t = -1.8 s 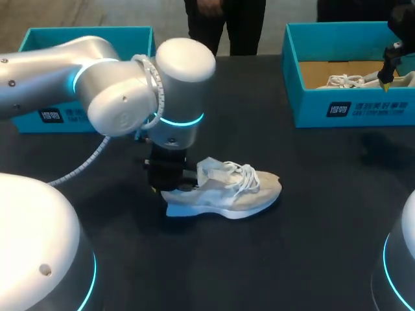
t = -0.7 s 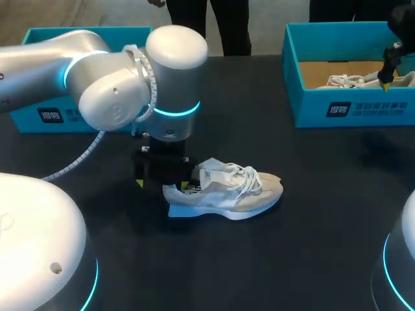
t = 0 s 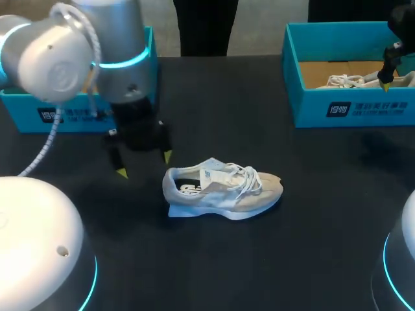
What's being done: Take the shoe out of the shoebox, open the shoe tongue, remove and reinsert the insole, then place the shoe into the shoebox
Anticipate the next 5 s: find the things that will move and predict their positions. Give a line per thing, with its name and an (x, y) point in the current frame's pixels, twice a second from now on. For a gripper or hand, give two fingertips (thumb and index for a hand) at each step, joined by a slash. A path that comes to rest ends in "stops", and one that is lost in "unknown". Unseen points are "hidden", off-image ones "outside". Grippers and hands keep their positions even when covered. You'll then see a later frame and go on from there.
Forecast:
human hand: outside outside outside (204, 114)/(206, 132) (205, 172)/(216, 191) (211, 170)/(211, 199) (236, 109)/(229, 133) outside outside outside outside
robot's left gripper: (162, 160)/(127, 174) (150, 156)/(117, 176) (143, 157)/(111, 178) (143, 157)/(111, 178) (131, 156)/(102, 180) (120, 159)/(91, 184) (98, 154)/(72, 182) (83, 165)/(62, 195) (82, 170)/(72, 202) (86, 173)/(81, 204) (89, 171)/(83, 202)

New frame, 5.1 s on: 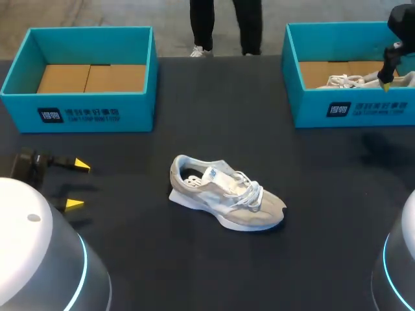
robot's left gripper: (89, 171)/(83, 202) (88, 170)/(83, 200) (96, 168)/(93, 198) (114, 164)/(109, 194) (125, 153)/(116, 181) (125, 152)/(115, 180) (125, 151)/(115, 179) (140, 149)/(128, 175) (155, 151)/(143, 176) (174, 156)/(162, 181) (186, 167)/(173, 191)

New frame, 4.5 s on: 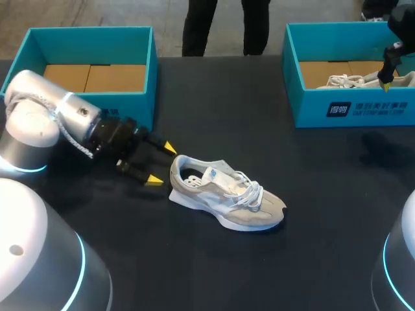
beige and white sneaker: (226, 194) (226, 194) (226, 194) (226, 194) (225, 194) (220, 192) (216, 190) (212, 189) (210, 188) stops
black insole with white logo: (225, 199) (225, 199) (225, 199) (225, 199) (224, 199) (220, 196) (216, 193) (213, 192) (210, 190) stops
robot's left gripper: (174, 156)/(162, 181) (186, 167)/(173, 191) (191, 170)/(179, 194) (194, 173)/(183, 197) (195, 175)/(184, 197) (187, 172)/(178, 194) (177, 175)/(174, 199) (174, 180)/(175, 204) (168, 181)/(171, 206) stops

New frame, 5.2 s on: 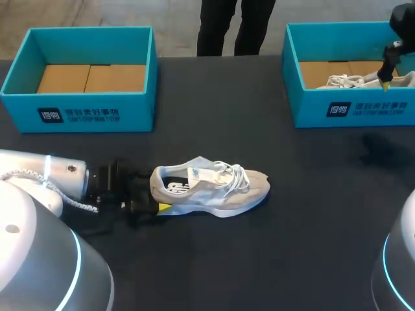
robot's right gripper: (385, 89)/outside (353, 92)/(392, 87) (311, 101)/(351, 96) (293, 122)/(332, 114) (283, 128)/(321, 121) (248, 146)/(286, 141) (207, 164)/(245, 161) (178, 173)/(214, 168) (175, 178)/(210, 171) (176, 179)/(210, 171) (185, 185)/(217, 177)

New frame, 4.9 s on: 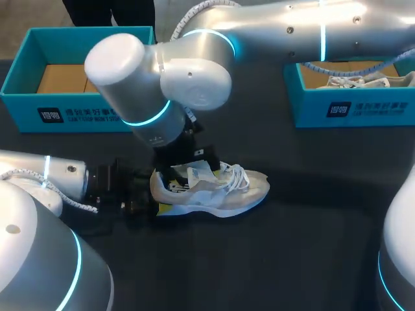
human hand: outside outside outside outside outside (106, 9)/(99, 14) outside (169, 9)/(176, 6) (117, 5)/(113, 8) (60, 10)/(51, 18) outside
robot's right gripper: (182, 183)/(215, 175) (194, 186)/(225, 177) (206, 182)/(235, 170) (211, 175)/(239, 164) (231, 167)/(243, 164) (246, 163)/(254, 162) (263, 170)/(264, 169) (272, 180)/(273, 180) (268, 182)/(287, 182) (257, 172)/(290, 171) (248, 160)/(282, 157)

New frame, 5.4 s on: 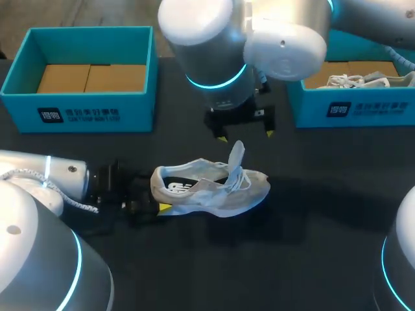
robot's right gripper: (230, 139)/(267, 134) (208, 135)/(243, 119) (210, 137)/(220, 126) (221, 138)/(221, 138) (205, 155)/(205, 155) (195, 171)/(195, 171) (196, 183)/(196, 183) (198, 185)/(200, 179) (196, 186)/(197, 177) (193, 194)/(194, 185) (196, 194)/(197, 194)

